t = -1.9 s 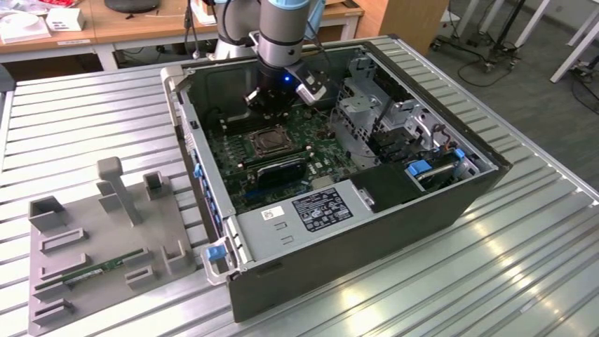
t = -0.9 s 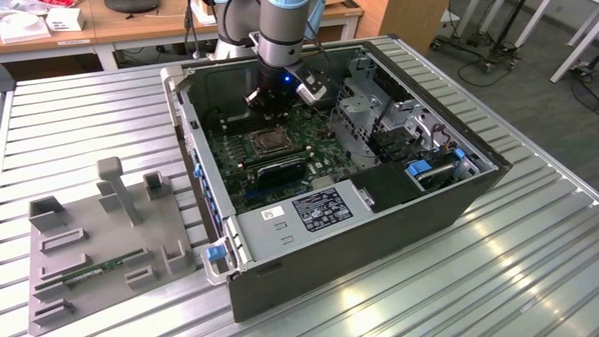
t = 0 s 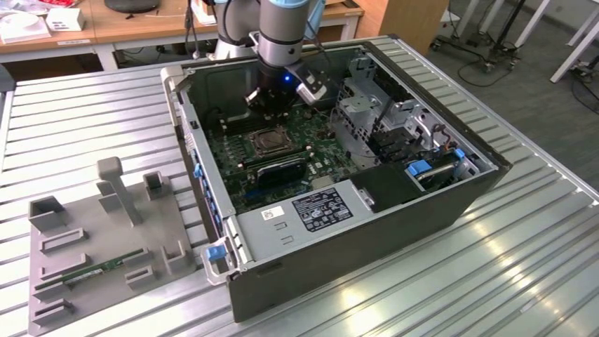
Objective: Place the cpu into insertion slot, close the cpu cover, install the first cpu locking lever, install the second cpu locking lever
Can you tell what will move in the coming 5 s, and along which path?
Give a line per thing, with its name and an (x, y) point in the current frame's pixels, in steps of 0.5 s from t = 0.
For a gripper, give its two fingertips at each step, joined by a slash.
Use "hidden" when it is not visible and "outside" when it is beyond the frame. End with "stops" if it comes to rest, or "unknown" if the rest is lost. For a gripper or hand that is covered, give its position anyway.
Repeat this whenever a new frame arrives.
black robot gripper: (276, 123)/(281, 122) (277, 120)/(281, 119) (277, 119)/(282, 118) (277, 118)/(282, 117) (277, 118)/(282, 117) (277, 117)/(282, 116) (272, 118)/(277, 117) (267, 119)/(272, 118) stops

